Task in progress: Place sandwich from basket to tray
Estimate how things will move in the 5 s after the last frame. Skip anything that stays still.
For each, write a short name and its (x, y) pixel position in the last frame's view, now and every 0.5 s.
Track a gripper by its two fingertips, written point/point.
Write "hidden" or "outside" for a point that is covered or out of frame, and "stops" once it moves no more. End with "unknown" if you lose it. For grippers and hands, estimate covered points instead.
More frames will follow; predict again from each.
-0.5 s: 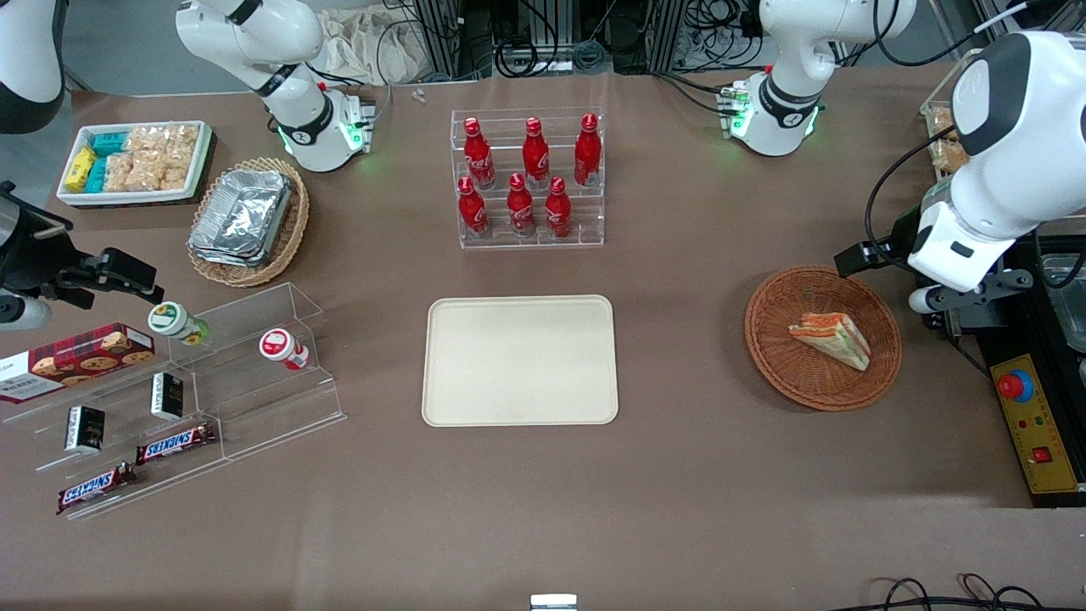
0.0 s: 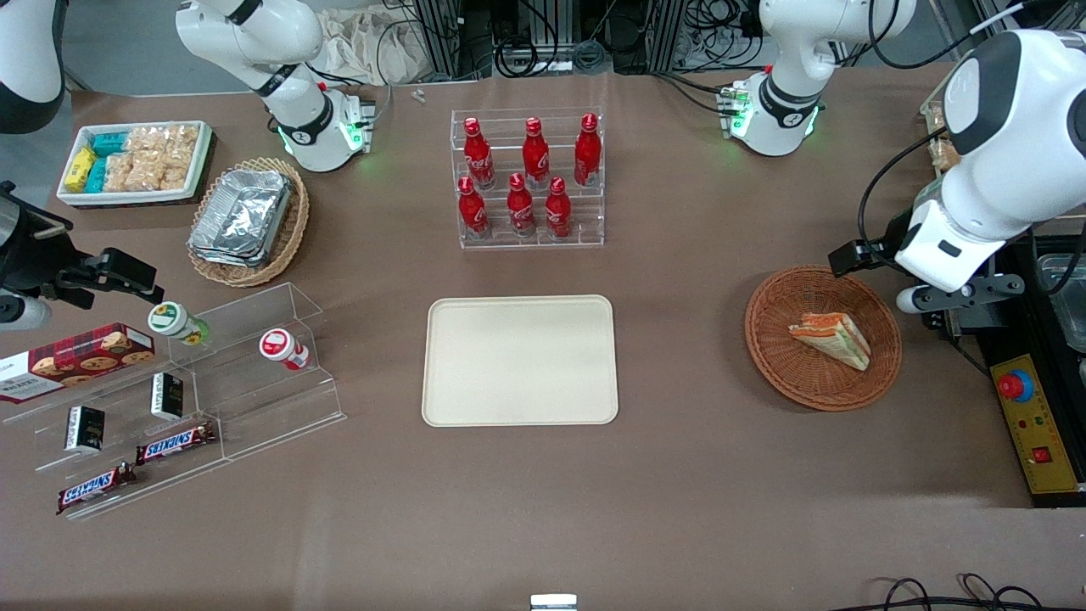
wrapped triangular sandwich: (833, 338) (833, 338) (833, 338) (833, 337) (832, 337) (827, 330) (813, 312) (720, 319) (623, 344) (594, 354) (591, 353)
right gripper: (923, 321)/(952, 324) (898, 332)/(919, 326) (872, 344)/(886, 328) (853, 351)/(862, 329) (844, 350)/(853, 329) (833, 343)/(841, 324) (818, 326)/(827, 308) (720, 334)/(736, 326) (615, 359)/(637, 358) (583, 372)/(607, 372) (642, 370)/(666, 371)

